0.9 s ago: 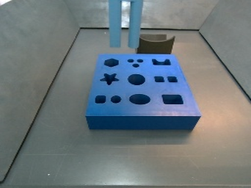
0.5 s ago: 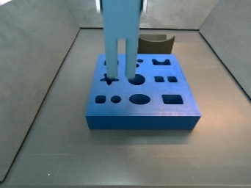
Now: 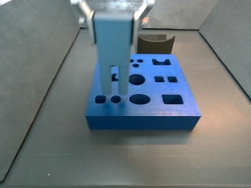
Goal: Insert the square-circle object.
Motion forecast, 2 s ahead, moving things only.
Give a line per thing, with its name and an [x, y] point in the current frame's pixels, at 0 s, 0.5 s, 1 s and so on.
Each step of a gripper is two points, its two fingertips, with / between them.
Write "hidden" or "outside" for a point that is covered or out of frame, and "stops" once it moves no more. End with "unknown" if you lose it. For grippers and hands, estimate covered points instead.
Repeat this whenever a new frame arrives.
light blue square-circle peg: [114, 52] [107, 61] [106, 69] [105, 78] [105, 83]
robot gripper: [94, 44]/[133, 46] [88, 54]/[126, 53] [87, 61]/[124, 61] [87, 71]/[123, 71] [87, 76]/[122, 77]

